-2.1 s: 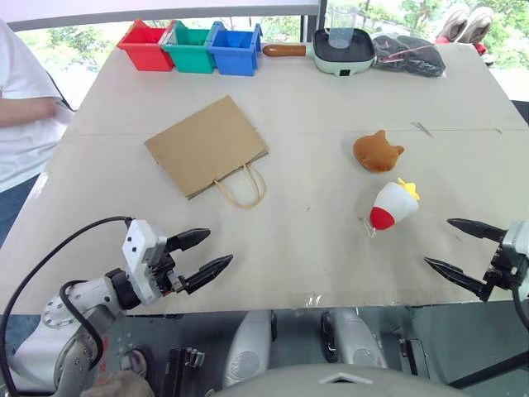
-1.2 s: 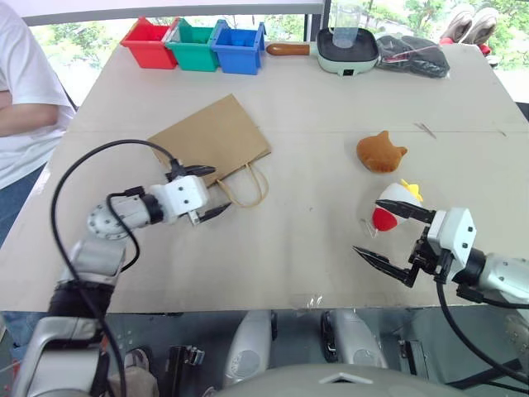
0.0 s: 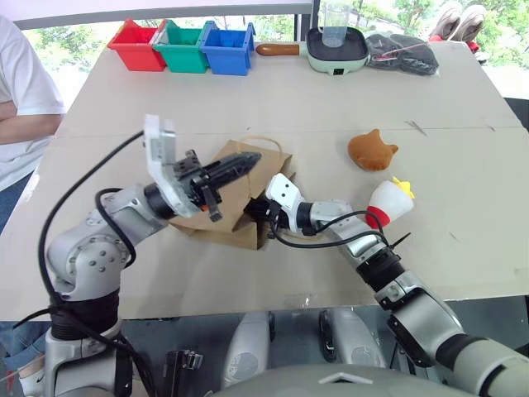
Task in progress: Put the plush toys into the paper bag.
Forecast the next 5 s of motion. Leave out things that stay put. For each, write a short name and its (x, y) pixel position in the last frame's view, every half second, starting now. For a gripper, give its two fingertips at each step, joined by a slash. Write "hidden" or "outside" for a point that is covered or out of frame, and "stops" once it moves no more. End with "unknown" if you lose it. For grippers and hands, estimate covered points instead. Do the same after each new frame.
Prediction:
brown paper bag: (234, 195) (236, 191) (241, 189) (244, 188) (243, 185) (243, 183) (251, 184) (270, 178) (280, 181) (279, 182) (284, 182)
white and red plush toy with yellow star: (394, 204) (394, 205) (394, 206) (380, 197) (314, 158) hidden hidden hidden hidden hidden (296, 190)
brown plush toy: (377, 152) (377, 152) (377, 152) (377, 152) (377, 152) (377, 152) (376, 152) (375, 146) (385, 101) (333, 115) (297, 163)
left gripper: (260, 154)/(261, 156) (252, 136)/(254, 139) (262, 141)/(264, 143) (269, 142)/(271, 145) (270, 137)/(272, 140) (270, 136)/(272, 139) (269, 133)/(270, 135) (261, 101)/(264, 104) (258, 142)/(260, 145) (258, 140)/(261, 143) (253, 143)/(255, 146)
right gripper: (246, 203)/(243, 208) (296, 203)/(290, 213) (360, 203)/(350, 218) (385, 198)/(374, 210) (324, 161)/(316, 171) (290, 171)/(282, 187) (302, 167)/(294, 192) (376, 145)/(364, 163) (389, 105)/(381, 117) (339, 125)/(333, 126) (328, 125)/(324, 152)

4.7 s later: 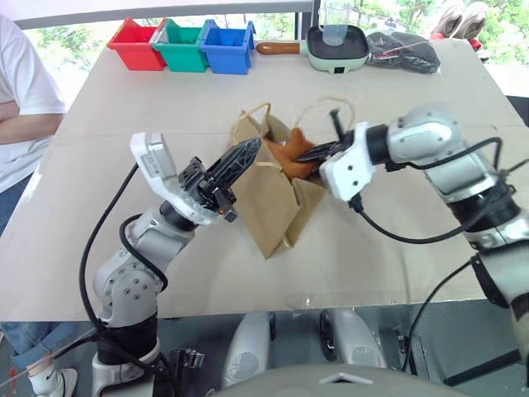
brown paper bag: (279, 183) (287, 182) (286, 182) (283, 182) (283, 182) (283, 176) (301, 167) (327, 171) (336, 174) (344, 178) (346, 176)
white and red plush toy with yellow star: hidden (296, 190) hidden hidden hidden hidden (318, 174) (333, 185) (345, 184) (350, 189) hidden
brown plush toy: (293, 155) (300, 168) (302, 170) (302, 170) (301, 170) (297, 164) (307, 162) (325, 169) (336, 170) (342, 174) (343, 172)
left gripper: (259, 138)/(261, 141) (249, 146)/(251, 150) (248, 141)/(250, 144) (246, 139)/(248, 142) (245, 139)/(247, 142) (238, 104)/(240, 108) (273, 100)/(277, 104) (248, 117)/(261, 132) (256, 144)/(272, 163) (268, 153)/(283, 174) (281, 161)/(296, 180)
right gripper: (300, 169)/(294, 160) (346, 95)/(343, 147) (338, 115)/(335, 140) (336, 124)/(332, 128) (351, 154)/(345, 160) (331, 99)/(328, 105) (321, 110)/(312, 123) (371, 154)/(356, 183) (374, 143)/(357, 177) (386, 160)/(370, 190) (378, 176)/(365, 199)

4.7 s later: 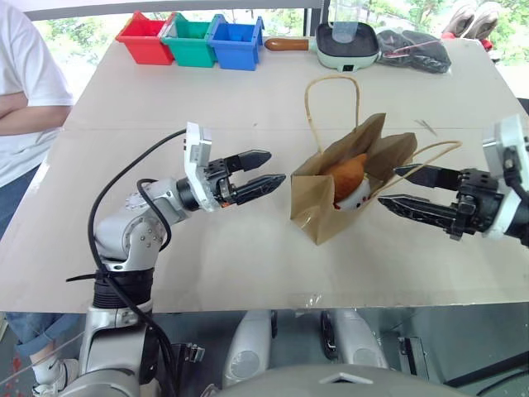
brown paper bag: (347, 179) (345, 173) (343, 167) (341, 157) (303, 130) (292, 155) (299, 206) (305, 218) (309, 220) stops
brown plush toy: (345, 176) (342, 169) (340, 162) (335, 149) (303, 122) (296, 151) hidden hidden hidden hidden hidden
left gripper: (271, 155)/(286, 176) (287, 165)/(303, 182) (303, 176)/(319, 188) (306, 170)/(320, 179) (266, 141)/(274, 145) (237, 166)/(249, 184) (214, 210)/(228, 230) (229, 215)/(239, 243) (248, 215)/(253, 242) (242, 213)/(251, 234) (260, 225)/(266, 241)
right gripper: (393, 170)/(378, 198) (368, 179)/(357, 199) (343, 188)/(336, 199) (341, 198)/(333, 208) (407, 193)/(378, 229) (417, 195)/(389, 231) (432, 208)/(407, 243) (426, 218)/(403, 256) (432, 225)/(407, 262) (436, 228)/(411, 265) (419, 228)/(406, 285)

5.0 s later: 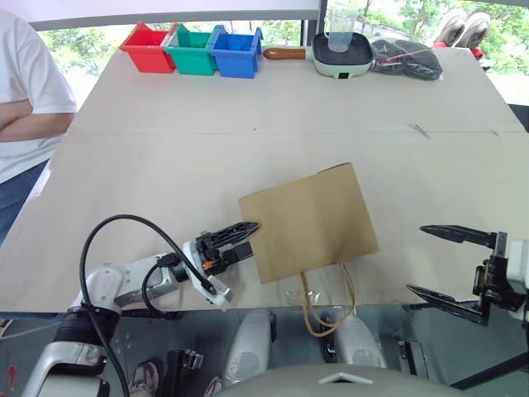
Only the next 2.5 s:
brown paper bag: (309, 223) (299, 195) (288, 167) (283, 143) (298, 177) (300, 182)
brown plush toy: hidden hidden hidden (288, 128) (308, 168) (311, 174)
left gripper: (260, 225)/(266, 241) (253, 204)/(260, 216) (246, 184)/(253, 190) (245, 165)/(253, 167) (250, 184)/(257, 191) (219, 192)/(231, 217)
right gripper: (419, 228)/(406, 285) (415, 221)/(401, 278) (411, 214)/(397, 270) (408, 205)/(393, 261) (407, 206)/(391, 261) (416, 203)/(395, 252)

